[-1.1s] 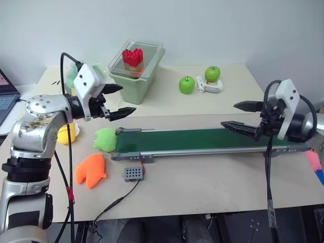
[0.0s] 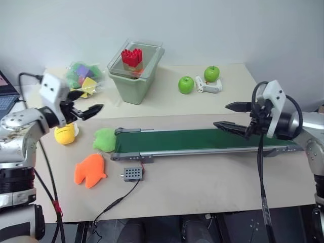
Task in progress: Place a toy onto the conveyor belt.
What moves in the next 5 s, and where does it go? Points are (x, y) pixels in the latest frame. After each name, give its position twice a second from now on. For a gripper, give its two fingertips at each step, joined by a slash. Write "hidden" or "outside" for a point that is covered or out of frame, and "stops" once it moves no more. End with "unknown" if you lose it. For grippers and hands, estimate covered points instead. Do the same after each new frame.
yellow plush bee toy: (67, 132) (67, 132) (67, 132) (65, 132) (86, 104) (116, 109) (138, 140) (151, 141) (180, 141) (210, 140) (238, 139)
left gripper: (84, 92)/(104, 105) (54, 109)/(75, 112) (54, 123)/(72, 125) (58, 129)/(70, 131) (82, 101)/(90, 106) (112, 104)/(118, 111) (135, 131)/(137, 143) (141, 121)/(141, 142) (143, 92)/(149, 114) (130, 98)/(139, 120) (129, 97)/(142, 116)
right gripper: (225, 106)/(213, 124) (223, 106)/(211, 124) (219, 106)/(208, 126) (218, 106)/(207, 126) (218, 105)/(208, 124) (219, 105)/(207, 124) (219, 104)/(207, 125) (220, 103)/(207, 124) (223, 105)/(210, 125) (233, 114)/(220, 133) (233, 113)/(220, 131)

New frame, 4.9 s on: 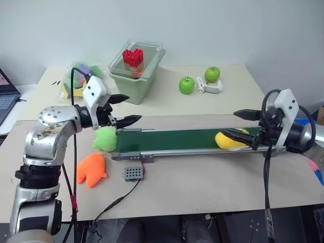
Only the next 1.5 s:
yellow plush bee toy: (232, 139) (260, 138) hidden hidden
left gripper: (130, 97)/(142, 116) (128, 94)/(141, 113) (128, 92)/(141, 110) (128, 90)/(141, 108)

